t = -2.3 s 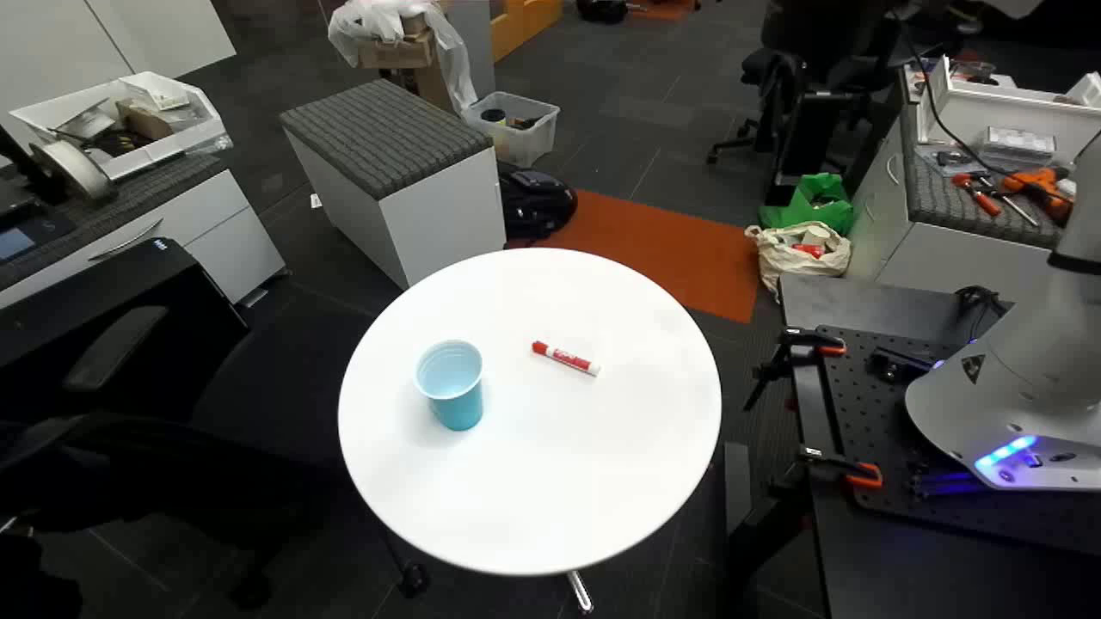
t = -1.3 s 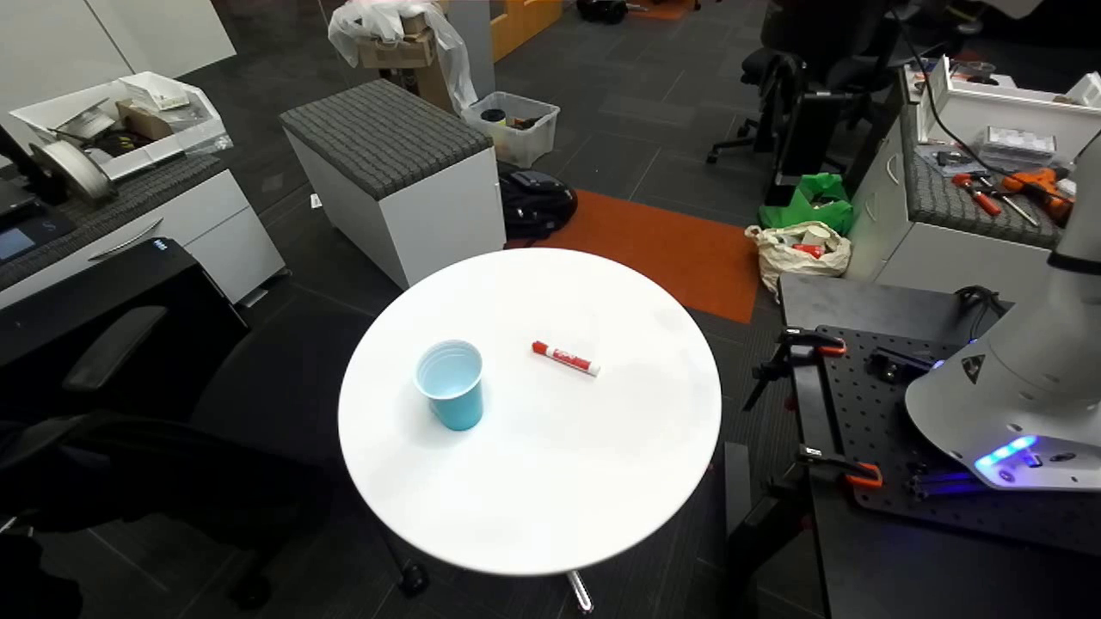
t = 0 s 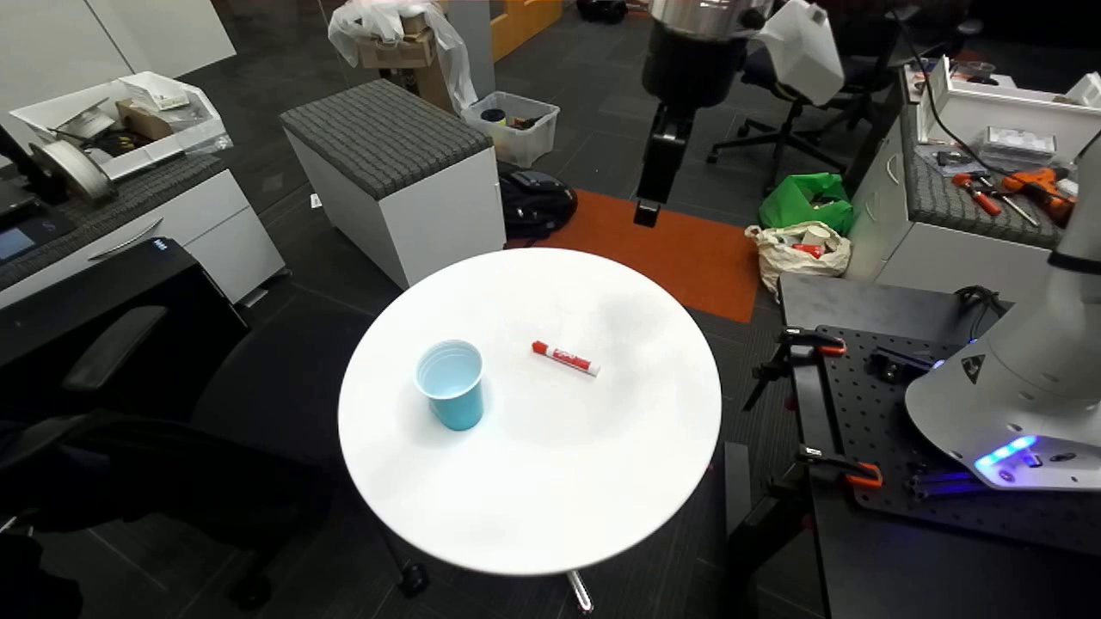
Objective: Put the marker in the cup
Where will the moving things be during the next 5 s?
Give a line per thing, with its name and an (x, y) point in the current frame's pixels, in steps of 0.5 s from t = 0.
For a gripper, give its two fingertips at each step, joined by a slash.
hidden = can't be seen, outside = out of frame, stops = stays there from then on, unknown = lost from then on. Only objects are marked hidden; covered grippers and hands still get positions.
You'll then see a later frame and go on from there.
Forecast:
gripper: (655, 174)/(644, 220) (611, 213)/(592, 257) (598, 248)/(577, 291) (597, 275)/(575, 316) (593, 285)/(571, 325) (586, 288)/(565, 329) (587, 294)/(566, 335) (578, 301)/(558, 341) (570, 309)/(549, 348) (568, 316)/(547, 355) (570, 318)/(549, 357)

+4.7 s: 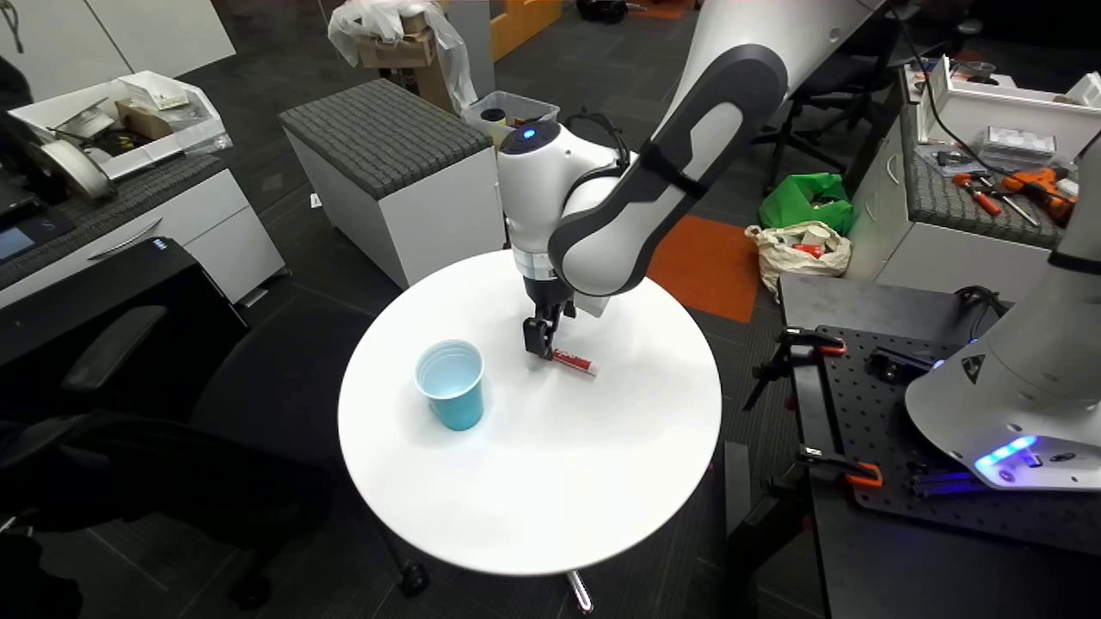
red and white marker: (564, 358) (564, 358) (564, 358) (565, 357) (569, 351) (561, 344) (556, 311) (542, 280) (524, 256) (494, 264) (459, 279)
gripper: (568, 316)/(547, 355) (573, 321)/(552, 360) (575, 325)/(555, 364) (572, 336)/(559, 361) (567, 345)/(563, 353) (559, 339)/(555, 347) (549, 307)/(544, 315) (536, 262)/(530, 272) (521, 247)/(514, 258) (487, 253)/(480, 265) (453, 263)/(444, 275)

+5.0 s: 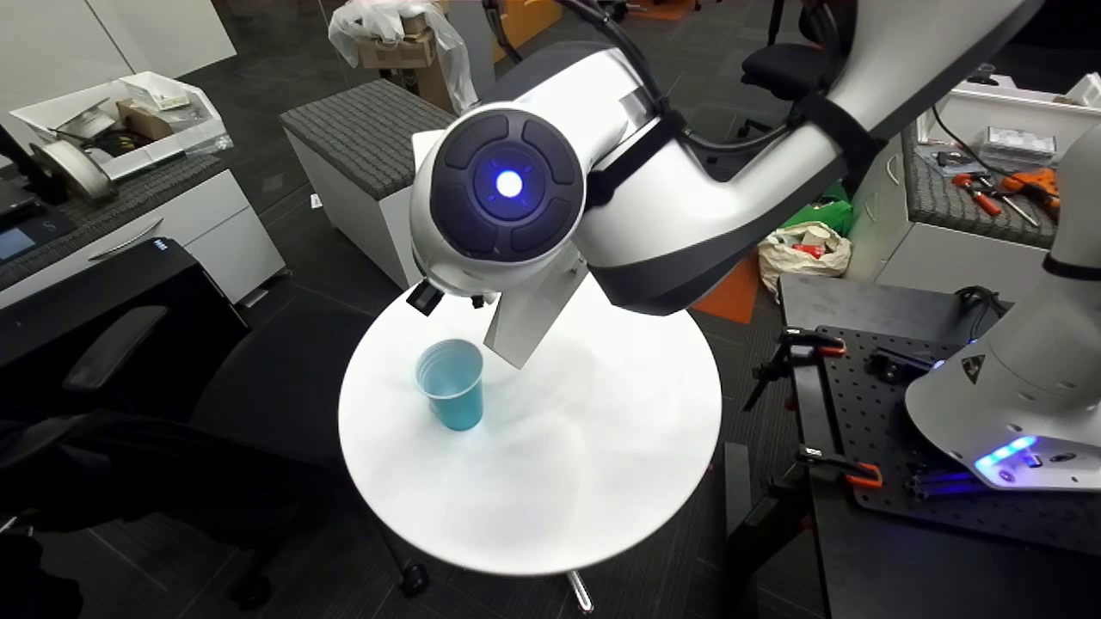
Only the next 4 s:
red and white marker: (459, 279) hidden hidden (404, 347) hidden hidden hidden hidden (446, 399)
gripper: (453, 263)/(444, 275) (429, 290)/(420, 302) (421, 329)/(413, 341) (402, 343)/(394, 355) (409, 327)/(400, 337) (420, 325)/(411, 335) (432, 335)/(418, 353) (446, 328)/(409, 375) (477, 287)/(433, 336)

